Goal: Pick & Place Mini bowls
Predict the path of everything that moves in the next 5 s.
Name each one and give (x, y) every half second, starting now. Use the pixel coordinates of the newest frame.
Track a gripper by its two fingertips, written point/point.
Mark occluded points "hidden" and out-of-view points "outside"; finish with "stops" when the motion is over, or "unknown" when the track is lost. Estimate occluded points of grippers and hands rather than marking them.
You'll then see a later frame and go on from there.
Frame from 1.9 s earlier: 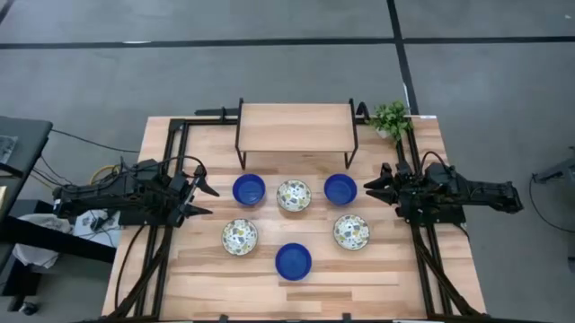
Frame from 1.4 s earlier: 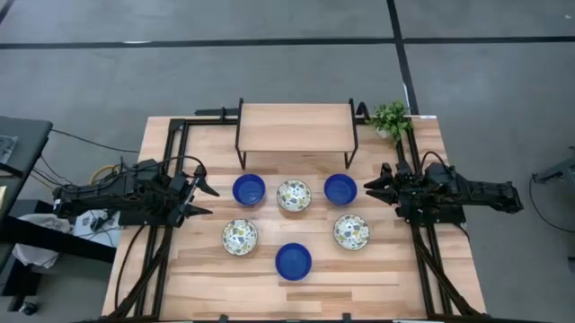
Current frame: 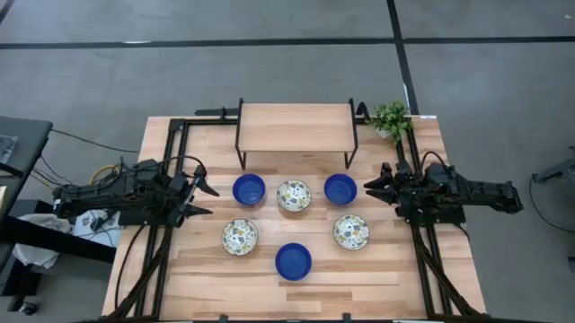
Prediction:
robot's right gripper: (366, 192)/(364, 186) (366, 191)/(364, 186) (369, 195)/(366, 189) (367, 197)/(365, 191) (370, 213)/(371, 211) (373, 217)/(377, 215) (369, 223)/(378, 218) (363, 228)/(371, 221) (362, 228)/(368, 223) (363, 226)/(363, 226) (362, 232)/(362, 232)

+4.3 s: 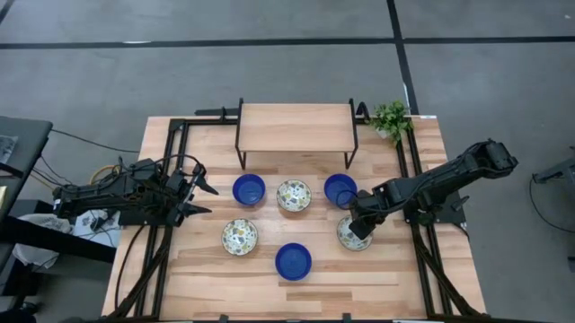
white floral patterned bowl: (355, 233) (354, 238) (354, 241) (348, 232) (325, 197) (318, 147) (326, 125) (327, 121) (324, 124) stops
robot's left gripper: (220, 195)/(212, 211) (220, 195)/(212, 211) (220, 195)/(212, 211) (220, 195)/(212, 211) (220, 195)/(212, 211) (220, 195)/(212, 211) (220, 195)/(212, 211) (225, 196)/(217, 212) (233, 200)/(226, 215) (234, 192)/(226, 209) (233, 192)/(225, 207)
robot's right gripper: (364, 227)/(367, 224) (363, 229)/(364, 229) (364, 231)/(364, 231) (359, 226)/(359, 225) (336, 184)/(336, 184) (331, 129)/(331, 129) (343, 106)/(343, 106) (335, 115)/(335, 115) (333, 117)/(333, 117) stops

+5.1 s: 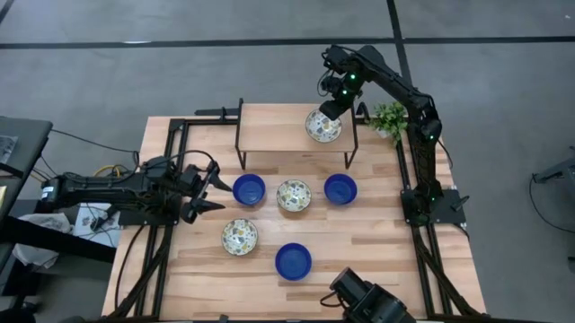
robot's right gripper: (331, 119)/(331, 119) (331, 118)/(331, 118) (332, 116)/(332, 116) (335, 114)/(335, 114) (337, 122)/(337, 122) (338, 115)/(338, 115) (336, 117)/(337, 116) (334, 117)/(338, 115) (336, 115)/(340, 113) (340, 111)/(345, 108) (330, 145)/(331, 139)

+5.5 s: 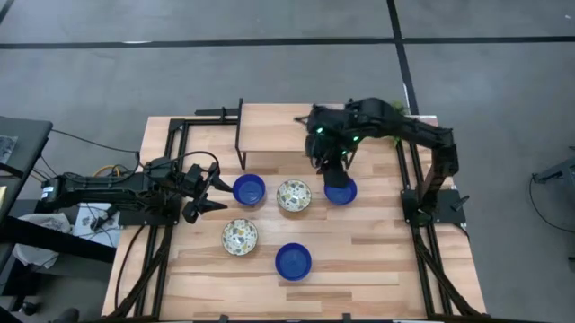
white floral patterned bowl: (294, 196) (294, 196) (294, 196) (294, 196) (294, 196) (294, 196) (294, 196) (293, 192) (290, 183) (287, 172) (284, 161)
robot's left gripper: (235, 193)/(228, 207) (235, 193)/(227, 208) (233, 200)/(223, 214) stops
robot's right gripper: (318, 175)/(316, 167) (307, 189)/(306, 182) (304, 204)/(302, 197) (301, 211)/(299, 204) (303, 208)/(301, 202) (303, 208)/(300, 202) (302, 208)/(299, 202) (299, 203)/(299, 202) (291, 204)/(291, 204) (286, 204)/(286, 204) (290, 180)/(290, 180)

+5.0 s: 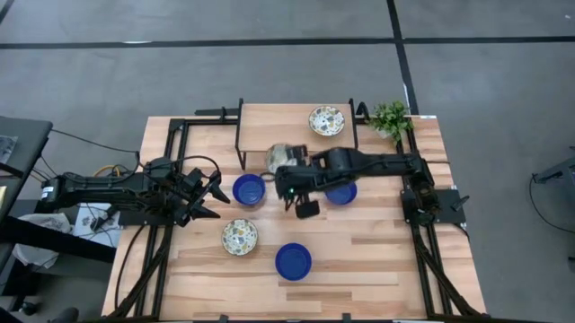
white floral patterned bowl: (284, 161) (303, 131) (323, 100) hidden hidden hidden hidden hidden hidden hidden hidden
robot's right gripper: (290, 180)/(290, 180) (309, 143)/(309, 143) (321, 121)/(321, 121) (326, 122)/(326, 122) stops

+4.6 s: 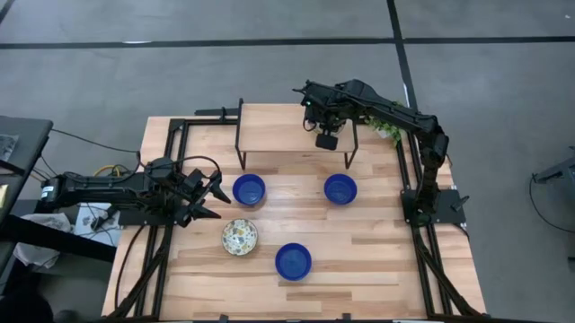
robot's right gripper: (325, 124)/(325, 124) (325, 126)/(325, 126) (327, 131)/(327, 131) (324, 132)/(324, 132) (324, 134)/(324, 132) (322, 135)/(323, 132) (321, 136)/(322, 129) (320, 138)/(322, 127) (319, 140)/(321, 130) (316, 149)/(316, 140) (294, 185)/(293, 176)

